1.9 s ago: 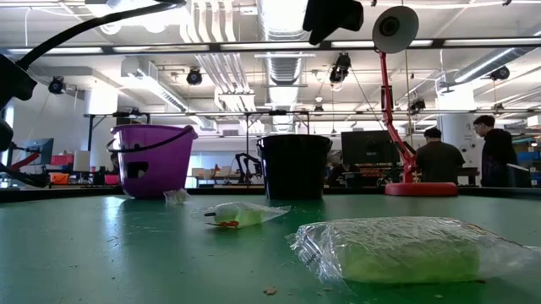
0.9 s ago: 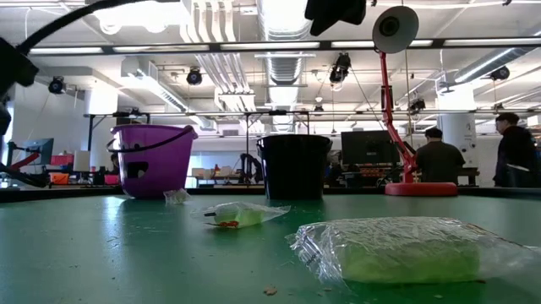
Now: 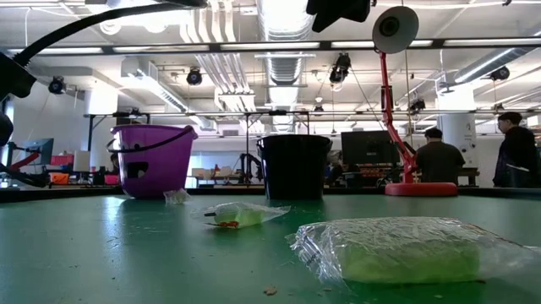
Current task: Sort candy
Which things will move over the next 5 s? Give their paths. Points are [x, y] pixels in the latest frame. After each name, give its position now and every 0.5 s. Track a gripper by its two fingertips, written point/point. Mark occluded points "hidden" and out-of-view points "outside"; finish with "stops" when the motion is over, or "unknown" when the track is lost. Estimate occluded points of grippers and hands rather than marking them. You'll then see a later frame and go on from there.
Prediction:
red wrapped candy: hidden hidden hidden [91, 94] [221, 84] [264, 81] [265, 95] [271, 84] [293, 38] [294, 29] [296, 20]
robot's left gripper: outside outside outside [92, 84]/[92, 84] [224, 82]/[224, 82] [264, 78]/[264, 78] [265, 91]/[265, 91] [271, 80]/[271, 80] [292, 38]/[292, 38] [293, 19]/[293, 19] [295, 16]/[295, 16]
robot's right gripper: [311, 15]/[315, 30] [312, 16]/[316, 31] [321, 21]/[325, 35] [343, 7]/[345, 22] outside/[355, 4] outside/[347, 10] outside/[319, 4] [318, 6]/[326, 14] outside/[323, 6] outside [301, 2]/[311, 16]

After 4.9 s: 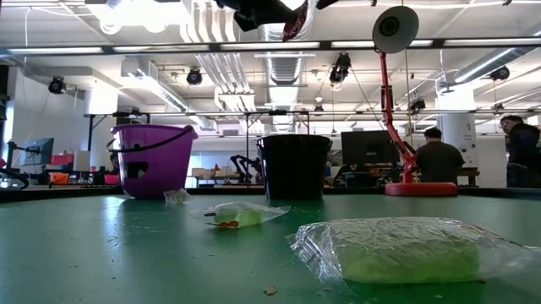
red wrapped candy: [295, 21] [298, 18] [300, 13] [308, 16] [320, 19] hidden hidden hidden hidden hidden hidden
robot's left gripper: [294, 18]/[294, 18] [296, 11]/[296, 11] [298, 4]/[298, 4] [297, 7]/[297, 6] [289, 22]/[290, 17] [282, 31]/[283, 26] [278, 34]/[279, 27] [282, 22]/[282, 13] [262, 30]/[261, 17] [233, 55]/[240, 41] [219, 121]/[231, 110]
robot's right gripper: outside/[315, 10] [295, 20]/[307, 28] [290, 29]/[298, 34] [294, 28]/[295, 28] [335, 32]/[336, 32] outside outside outside outside outside outside

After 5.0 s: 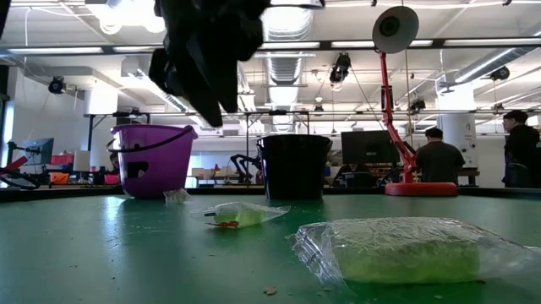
green candy in clear wrapper: [241, 215] [241, 215] [240, 216] [236, 174] [231, 131] [218, 90] [186, 84] [166, 105] hidden hidden hidden
robot's left gripper: [219, 121]/[231, 110] [232, 183]/[247, 174] [230, 233]/[246, 231] [249, 205]/[250, 205] [255, 134]/[255, 134] [222, 90]/[222, 90] [185, 77]/[185, 77] [174, 99]/[174, 99] [164, 117]/[165, 118] [157, 107]/[158, 108] [150, 88]/[152, 88]
robot's right gripper: outside outside outside outside outside outside [534, 2]/[533, 9] [463, 37]/[470, 40] [385, 41]/[394, 47] [290, 29]/[298, 36] [226, 54]/[235, 64]

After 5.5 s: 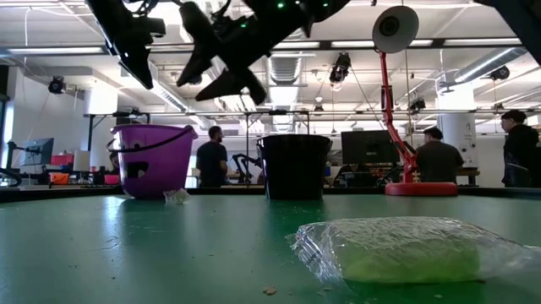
green candy in clear wrapper: [177, 197] [177, 197] [177, 197] [177, 197] [177, 197] [174, 196] [156, 144] [155, 73] [164, 44] [172, 41] [180, 50]
robot's left gripper: [150, 88]/[152, 88] [150, 89]/[152, 89] [150, 89]/[152, 89] [150, 89]/[152, 89] [150, 89]/[152, 89] [150, 89]/[152, 89] [158, 79]/[157, 73] [157, 49]/[153, 36] [160, 44]/[157, 30] [174, 40]/[170, 25] [180, 60]/[178, 52]
robot's right gripper: [182, 85]/[197, 97] [163, 132]/[181, 142] [168, 175]/[188, 182] [174, 183]/[194, 189] [171, 192]/[186, 197] [183, 202]/[185, 202] [159, 150]/[159, 150] [164, 72]/[164, 72] [176, 40]/[177, 40] [183, 46]/[183, 47] [190, 53]/[190, 54]

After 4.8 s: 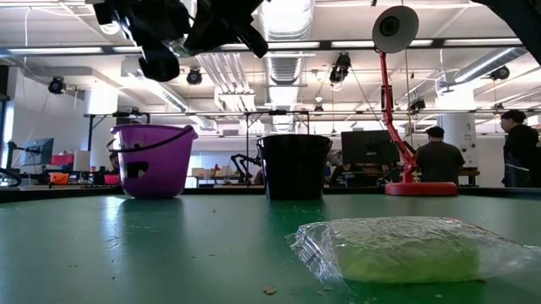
green candy in clear wrapper: [179, 48] [182, 52] [186, 56] [167, 85] [146, 109] hidden hidden hidden hidden hidden hidden
green candy in clear wrapper: [410, 252] [410, 252] [410, 252] [410, 252] [410, 252] [410, 252] [410, 252] [410, 252] [412, 252] [424, 256] [425, 256]
robot's left gripper: [177, 50]/[175, 37] [179, 56]/[179, 56] [178, 58]/[178, 58] [159, 83]/[159, 83] [140, 96]/[140, 96] [133, 117]/[133, 116] [136, 106]/[137, 103] [150, 67]/[151, 61] [152, 41]/[152, 35] [136, 44]/[135, 38] [132, 40]/[130, 33]
robot's right gripper: [190, 53]/[190, 53] [189, 53]/[190, 54] [184, 47]/[196, 58] [207, 55]/[220, 67] [241, 64]/[253, 76] [244, 58]/[257, 70] [344, 81]/[335, 95] [404, 102]/[383, 116] [372, 74]/[355, 101] [414, 169]/[384, 187] [489, 292]/[444, 280]

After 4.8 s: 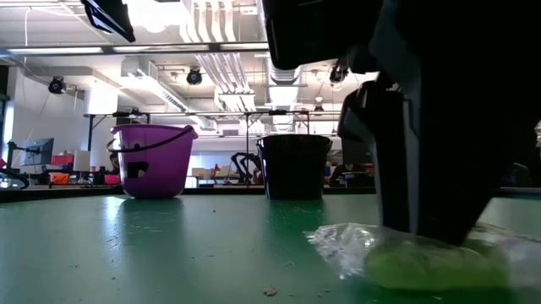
green candy in clear wrapper: [431, 258] [415, 254] [399, 250] [393, 250] [415, 261] [410, 257] [358, 209] [244, 103] [177, 36] [183, 35] [191, 28]
robot's left gripper: [132, 40]/[131, 33] [132, 40]/[130, 33] [132, 40]/[130, 33] [129, 41]/[127, 35] [127, 42]/[125, 36] [128, 42]/[125, 36] [127, 43]/[125, 36] [122, 38]/[118, 30] [140, 34]/[134, 21] [160, 22]/[155, 9] [176, 27]/[172, 14]
robot's right gripper: [468, 255]/[425, 253] [475, 300]/[464, 296] [418, 242]/[418, 242] [403, 232]/[399, 235] [430, 160]/[416, 195] [495, 268]/[458, 273] outside [252, 92]/[253, 93] [180, 38]/[180, 39] [189, 46]/[189, 46] [196, 40]/[197, 40]

